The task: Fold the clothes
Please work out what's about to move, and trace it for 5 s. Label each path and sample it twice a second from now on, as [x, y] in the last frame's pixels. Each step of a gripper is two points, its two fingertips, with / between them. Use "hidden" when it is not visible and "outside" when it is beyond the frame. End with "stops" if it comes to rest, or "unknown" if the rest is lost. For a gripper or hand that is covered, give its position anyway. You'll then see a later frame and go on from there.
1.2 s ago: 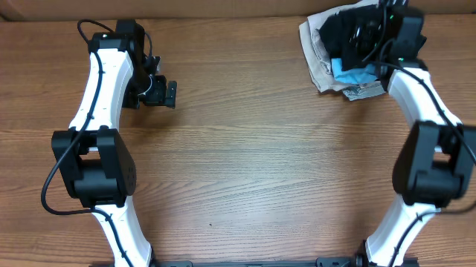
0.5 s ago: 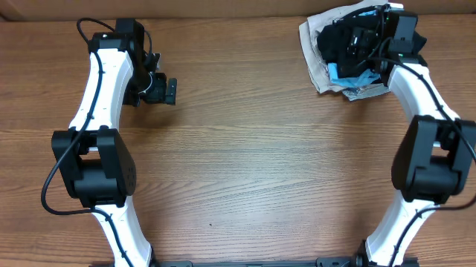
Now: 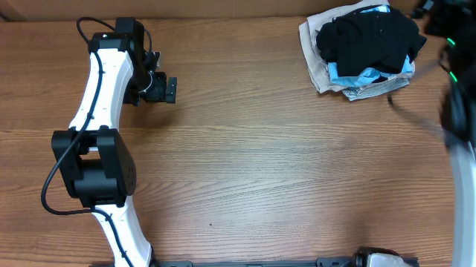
robot's left gripper: [140, 102]/[174, 100] [140, 102]/[174, 100] [140, 102]/[174, 100] [140, 102]/[174, 100] [140, 102]/[174, 100] [140, 102]/[174, 100] [140, 102]/[174, 100] [144, 99]/[178, 98] [137, 65]/[187, 78] [62, 102]/[129, 110] [119, 137]/[165, 145]
robot's right gripper: outside outside [460, 86]/outside [382, 122]/[438, 120] [345, 146]/[388, 141] [333, 153]/[373, 147] stops

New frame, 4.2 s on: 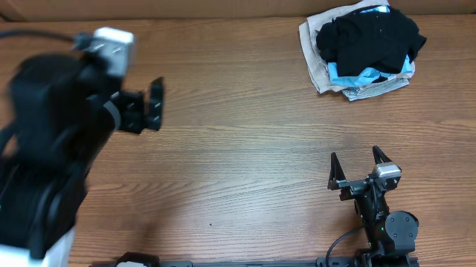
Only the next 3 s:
robot's left gripper: [100, 70]/[159, 82] [85, 125]/[144, 131] [129, 145]/[172, 152] [137, 154]/[176, 159] stops

